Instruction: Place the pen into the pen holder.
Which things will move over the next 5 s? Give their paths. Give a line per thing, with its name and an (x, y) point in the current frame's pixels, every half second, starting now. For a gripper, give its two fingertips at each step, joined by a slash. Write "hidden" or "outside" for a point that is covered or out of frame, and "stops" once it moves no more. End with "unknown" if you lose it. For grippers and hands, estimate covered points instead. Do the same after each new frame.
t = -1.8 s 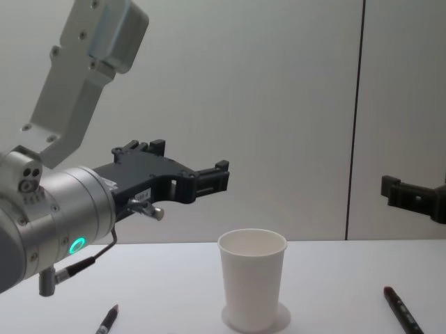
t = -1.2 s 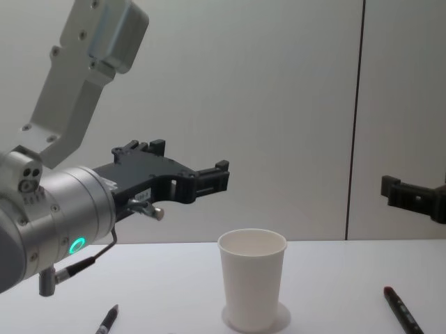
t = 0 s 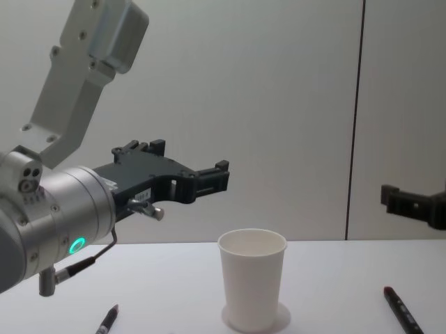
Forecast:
black marker with red ends: (408, 321) (408, 321) (408, 321) (408, 321) (408, 321) (408, 321) (408, 321) (407, 321) (396, 315) (384, 277) (371, 235)
right gripper: (387, 193)/(445, 188) (388, 225)/(445, 223) (388, 243)/(445, 243) (387, 259)/(445, 260) (376, 269)/(437, 269) (369, 279)/(426, 278) (371, 290)/(415, 289) (378, 297)/(396, 296) (371, 289)/(385, 289) (363, 256)/(377, 254) (350, 212)/(366, 209)

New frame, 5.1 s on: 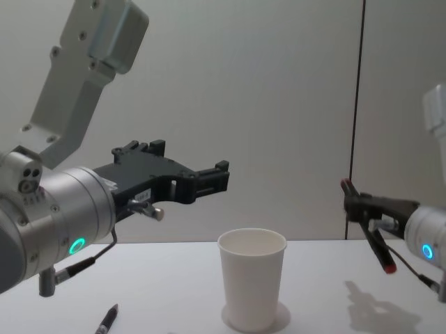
black marker with red ends: (368, 226) (347, 180) (309, 154) (280, 152) (262, 166) (251, 177) (247, 185) (241, 257) (246, 256) (242, 260) (242, 260)
right gripper: (348, 203)/(364, 200) (328, 155)/(344, 150) (290, 128)/(306, 122) (262, 125)/(277, 119) (244, 139)/(259, 134) (233, 152)/(247, 147) (228, 159)/(242, 154) (219, 165)/(248, 157) (211, 165)/(259, 153) (220, 142)/(268, 135) (245, 128)/(297, 126)

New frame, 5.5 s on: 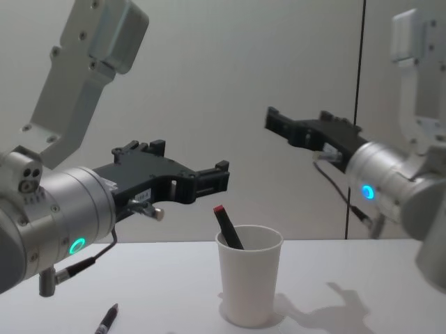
left gripper: (158, 146)/(222, 167) (158, 146)/(222, 167) (158, 146)/(222, 167) (158, 148)/(222, 168) (148, 161)/(212, 181) (124, 192)/(188, 208) (101, 234)/(164, 248) (88, 270)/(149, 286) (76, 300)/(136, 317) (69, 322)/(123, 332) (68, 333)/(102, 333)
right gripper: (271, 114)/(325, 117) (323, 125)/(382, 131) (367, 132)/(428, 141) (380, 133)/(441, 142) (387, 134)/(445, 143) stops

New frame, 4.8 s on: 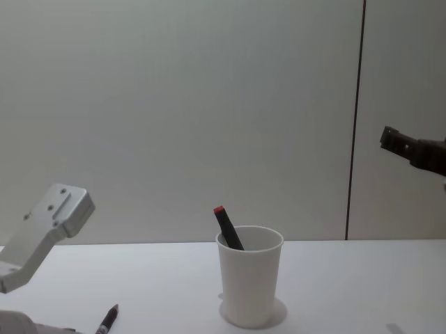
black ballpoint pen: (100, 331) (100, 331) (98, 310) (95, 289) (93, 268) (113, 218) (133, 169) (171, 147) (210, 129) (236, 136) (257, 142)
left gripper: (68, 333)/(113, 333) (68, 333)/(85, 333) (71, 314)/(87, 315) (74, 293)/(88, 296) (77, 273)/(90, 277) (94, 224)/(108, 229) (112, 176)/(126, 182) (148, 157)/(162, 164) (184, 142)/(198, 151) (206, 151)/(220, 161) (225, 159)/(239, 169)

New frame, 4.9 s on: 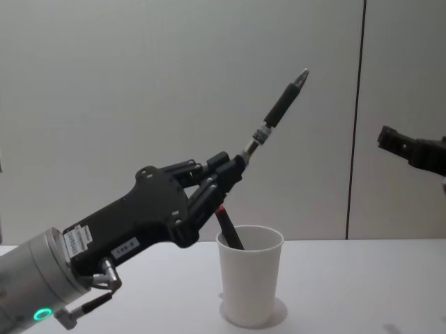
black ballpoint pen: (256, 141) (260, 145) (261, 146) (261, 146) (261, 146) (261, 146) (261, 146) (263, 142) (264, 138) (267, 132) (272, 131)
left gripper: (224, 158)/(238, 168) (228, 161)/(241, 172) (229, 162)/(242, 173) (229, 162)/(242, 173) (229, 162)/(242, 173) (229, 162)/(242, 173) (229, 162)/(242, 173) (229, 162)/(243, 174) (229, 162)/(243, 174) (228, 159)/(247, 179) (225, 152)/(258, 187)
right gripper: (385, 134)/(445, 143) (369, 126)/(428, 134) (355, 120)/(408, 127) (323, 117)/(368, 125) (290, 114)/(320, 121) (272, 109)/(291, 114) (263, 103)/(277, 108) (266, 98)/(276, 103) (271, 93)/(278, 98) (275, 88)/(281, 92) (279, 87)/(285, 91)

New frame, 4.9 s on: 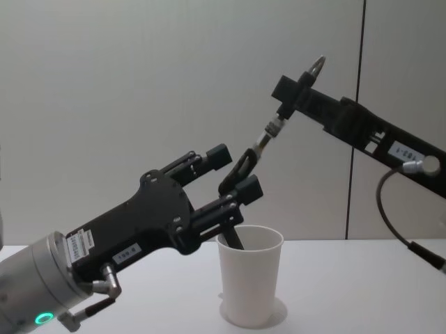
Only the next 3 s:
black ballpoint pen: (270, 131) (277, 130) (293, 134) (301, 132) (295, 145) (278, 171) (250, 255)
right gripper: (278, 87)/(284, 91) (285, 86)/(291, 90) (298, 92)/(305, 93) (302, 98)/(314, 97) (292, 115)/(307, 113) (273, 143)/(289, 141) (251, 161)/(278, 155)

